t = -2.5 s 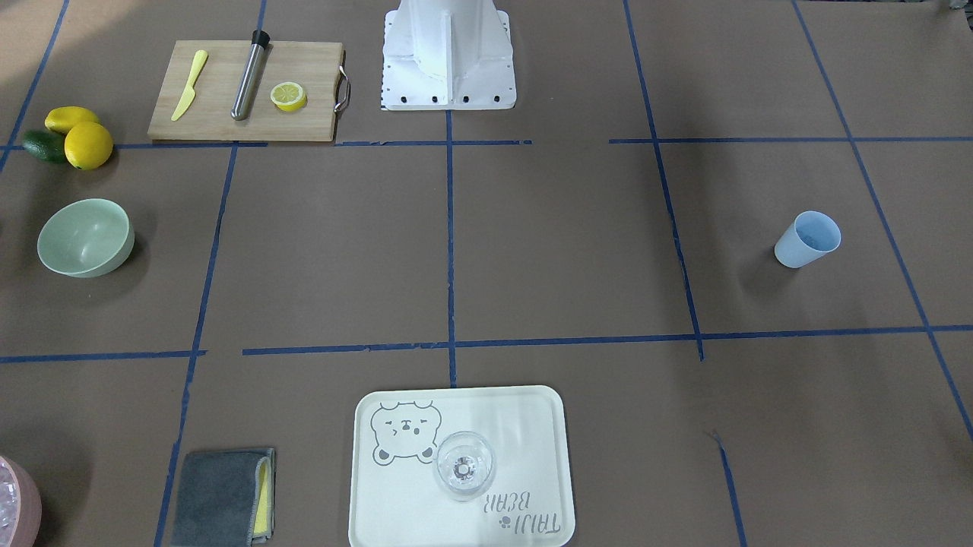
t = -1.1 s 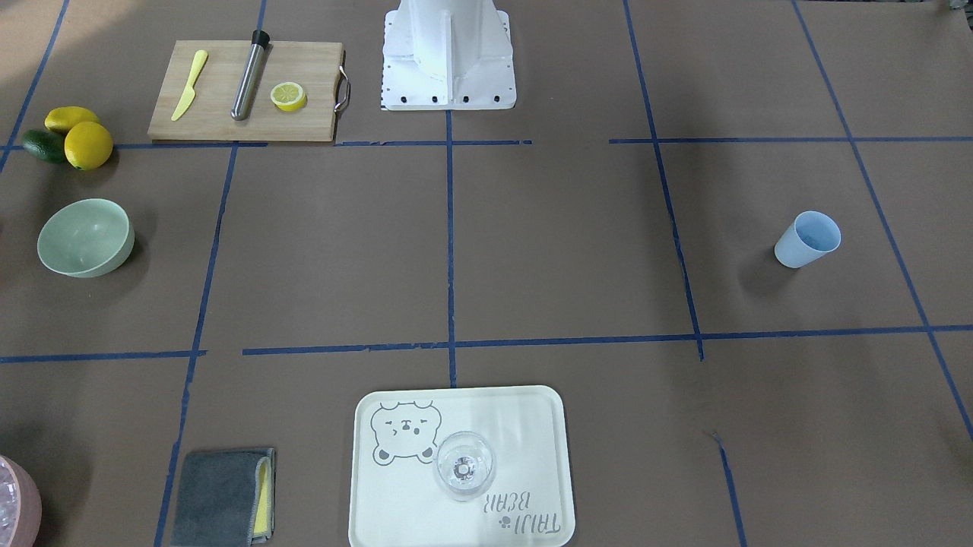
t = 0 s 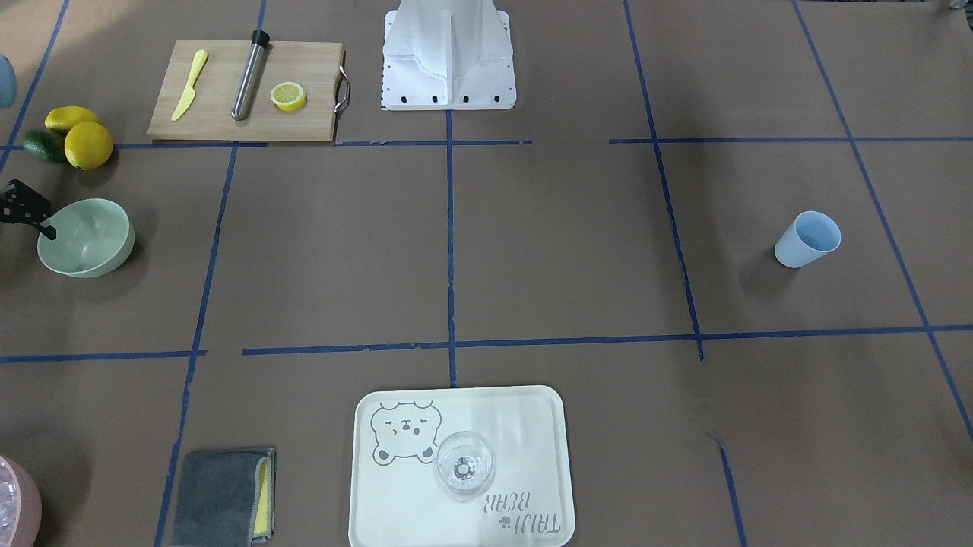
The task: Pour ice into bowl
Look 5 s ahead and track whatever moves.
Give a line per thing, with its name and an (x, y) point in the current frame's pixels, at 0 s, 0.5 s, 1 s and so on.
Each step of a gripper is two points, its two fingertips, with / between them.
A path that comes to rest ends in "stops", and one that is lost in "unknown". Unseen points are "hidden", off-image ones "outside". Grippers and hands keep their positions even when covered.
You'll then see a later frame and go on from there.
pale green bowl: (85, 239) (95, 233) (105, 228) (115, 223) (205, 212) (332, 218) (463, 225) (573, 231) stops
robot's right gripper: (53, 238)/outside (76, 237)/(21, 258) (75, 246)/(54, 255) (82, 246)/(79, 248) (163, 236)/(160, 237) (341, 215)/(338, 216) (480, 222)/(477, 222) (536, 241)/(534, 241) (544, 241)/(530, 241) (552, 257)/(496, 261) (392, 305)/(329, 317)

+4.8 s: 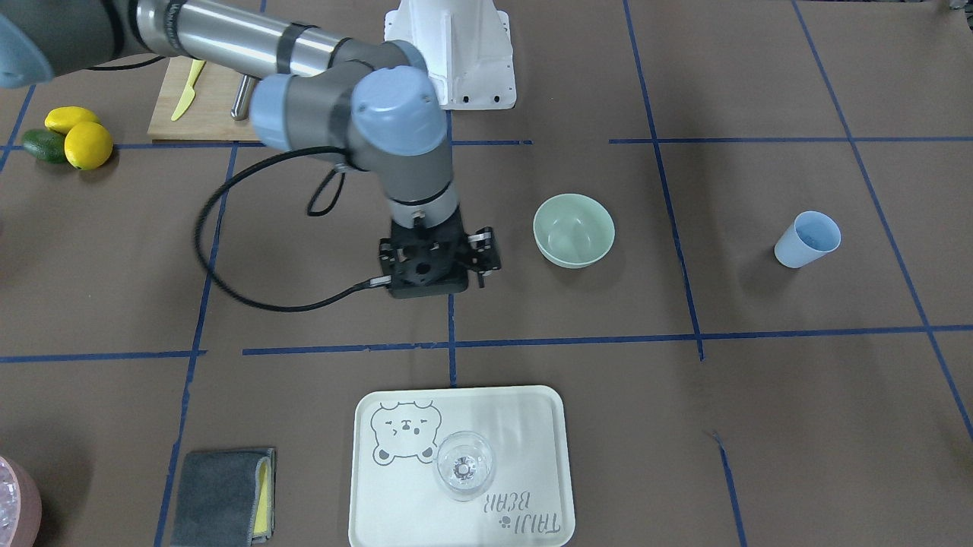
robot's left gripper: outside outside outside outside/(935, 211) (898, 222)/(839, 210) (857, 205)/(804, 199) (827, 208)/(779, 206) (823, 226)/(776, 225) (815, 237)/(770, 235) (818, 244)/(773, 241) (827, 247)/(782, 245)
robot's right gripper: (484, 285)/(423, 291) (250, 326)/(181, 345) outside outside outside outside outside outside stops

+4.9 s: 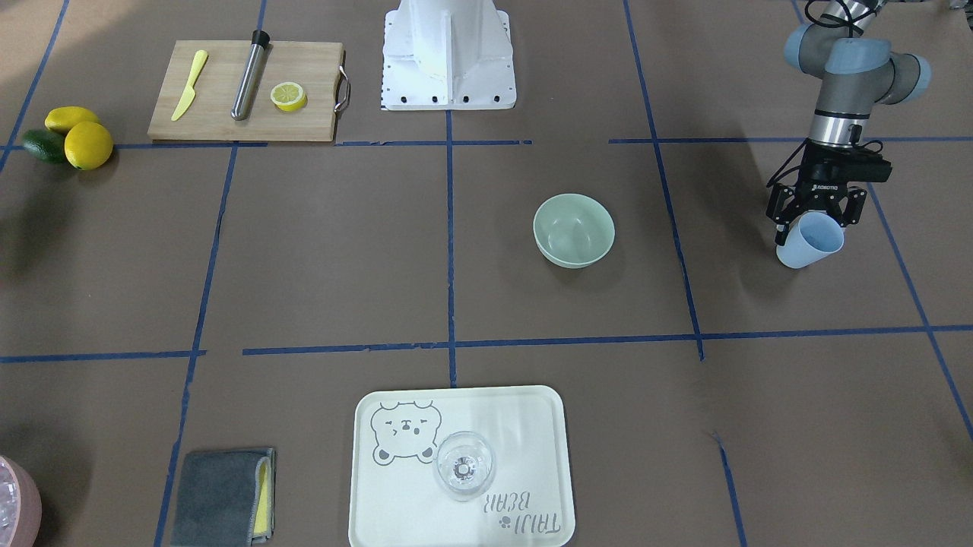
light blue cup: (810, 240) (809, 243) (803, 243) (794, 241) (785, 239) (756, 245) (717, 255) (673, 251) (633, 247) (635, 243) (635, 238)
clear ice cubes: hidden (807, 248) (802, 247) (792, 246) (783, 245) hidden hidden hidden hidden hidden hidden
robot's left gripper: (827, 246)/(782, 244) (818, 256)/(775, 254) (819, 261)/(783, 258) (824, 261)/(784, 254) (808, 264)/(762, 252) (787, 277)/(740, 265) (743, 282)/(699, 273) (676, 278)/(643, 274) (656, 267)/(635, 268) (653, 258)/(644, 264) (654, 251)/(656, 259)

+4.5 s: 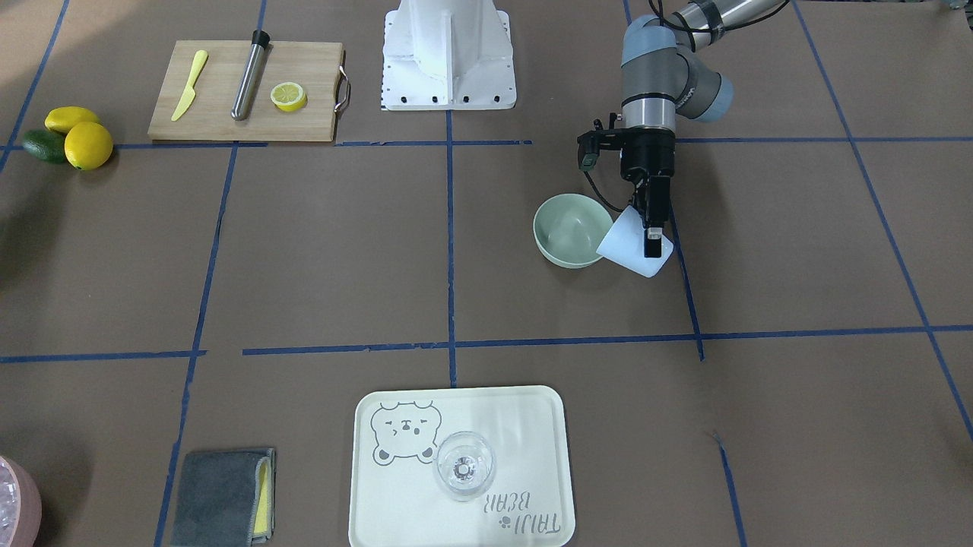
light blue cup: (635, 243) (635, 238) (634, 232) (633, 226) (630, 219) (626, 212) (623, 202) (633, 196) (713, 215) (778, 231) (799, 236)
robot's left gripper: (653, 258)/(644, 264) (654, 251)/(656, 259) (648, 244)/(655, 253) (644, 241)/(652, 250) (644, 240)/(651, 250) (643, 226)/(643, 239) (646, 219)/(622, 229) (646, 220)/(602, 216) (689, 244)/(646, 231) (813, 253)/(768, 247) (845, 258)/(808, 258)

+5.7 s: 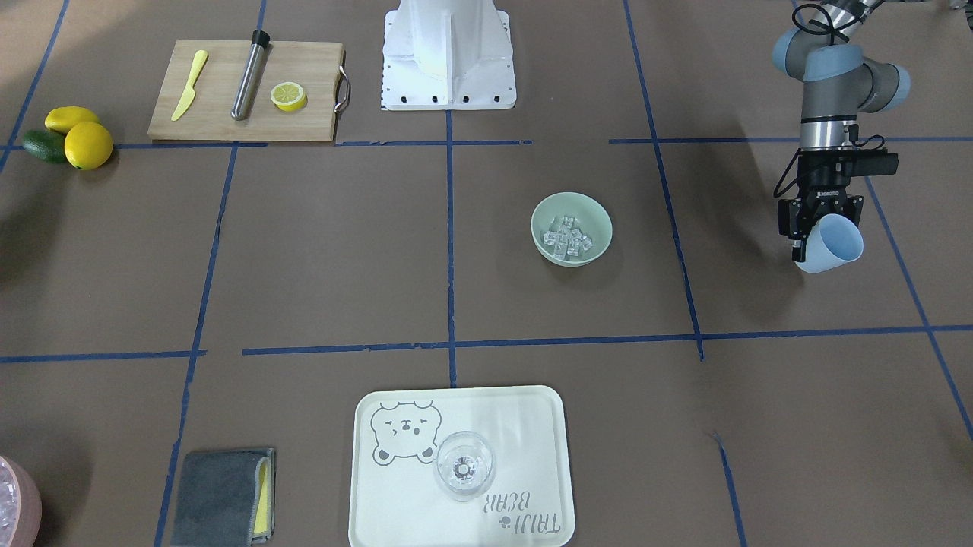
light blue cup: (830, 245) (820, 242) (809, 238) stops
robot's left gripper: (833, 258)/(801, 261) (818, 252)/(785, 254) (817, 247)/(775, 249) (831, 241)/(785, 243) (861, 225)/(807, 224) (926, 233)/(858, 229) outside/(943, 230) outside outside outside outside
robot's right gripper: outside outside outside outside outside outside outside outside outside (176, 198)/(109, 224) (375, 176)/(314, 199)

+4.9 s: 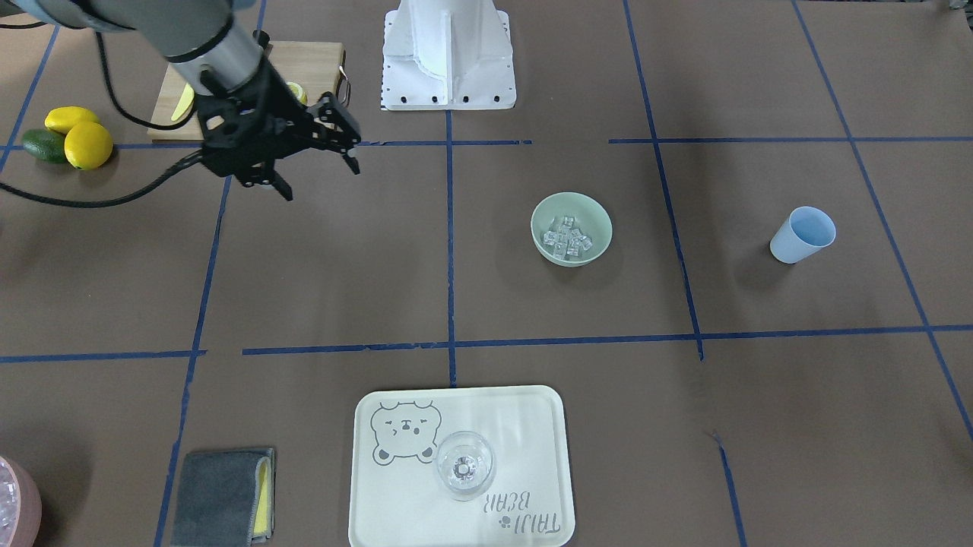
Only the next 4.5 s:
pale green bowl: (572, 229) (572, 229) (572, 229) (572, 229) (573, 229) (583, 227) (559, 231) (430, 248) (252, 243) (119, 239)
clear ice cubes: (567, 239) (567, 239) (567, 239) (567, 239) (569, 238) (577, 236) (555, 240) (434, 257) (263, 251) (135, 246)
robot's right gripper: (352, 174)/(290, 198) (503, 210)/(443, 223) (562, 230)/(507, 237) (561, 240)/(511, 246) (553, 241)/(519, 246) (540, 241)/(538, 241) (544, 238)/(542, 238) (384, 265)/(381, 265) (153, 266)/(150, 267) (68, 250)/(65, 251)

